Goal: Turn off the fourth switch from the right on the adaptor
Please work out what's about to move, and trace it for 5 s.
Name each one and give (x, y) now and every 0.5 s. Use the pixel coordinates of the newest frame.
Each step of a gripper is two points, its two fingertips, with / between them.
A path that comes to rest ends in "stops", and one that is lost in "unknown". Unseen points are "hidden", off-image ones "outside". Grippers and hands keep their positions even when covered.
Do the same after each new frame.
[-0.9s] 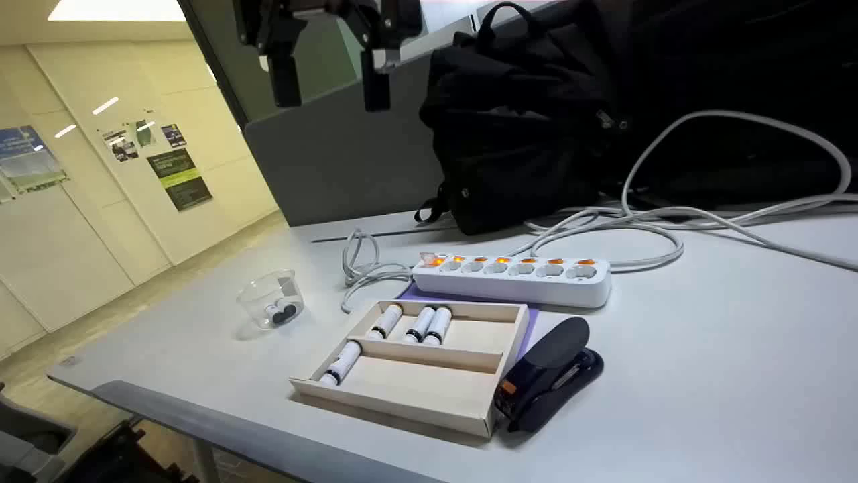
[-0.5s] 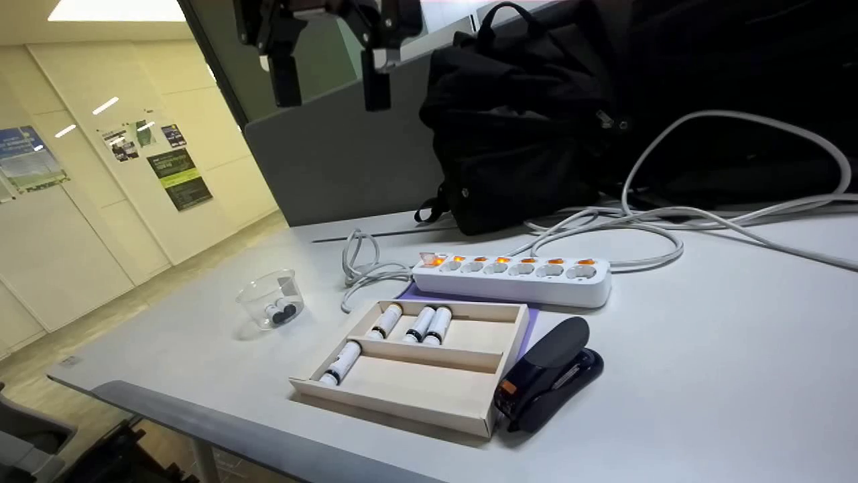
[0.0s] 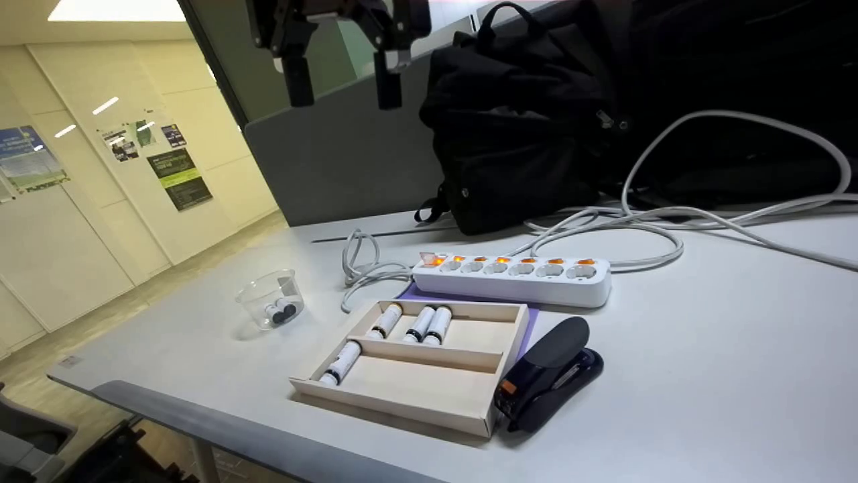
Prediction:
black two-finger gripper: (303, 105)/(390, 107) (404, 123)/(487, 116) (477, 167)/(520, 161) (504, 190)/(513, 189) (503, 189)/(512, 188) (499, 209)/(505, 208) (493, 243)/(499, 243) (500, 254)/(506, 254) stops

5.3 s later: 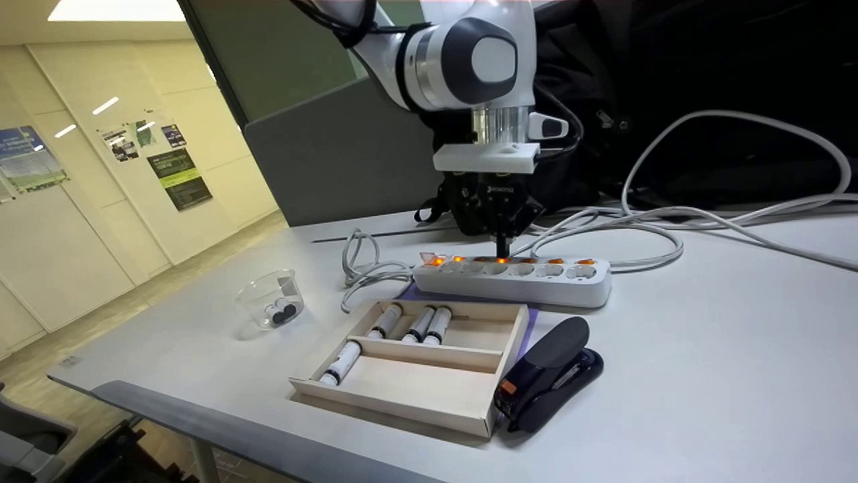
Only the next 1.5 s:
black two-finger gripper: (500, 258)/(505, 258) (499, 259)/(505, 259) (499, 250)/(505, 250) (499, 241)/(504, 240)

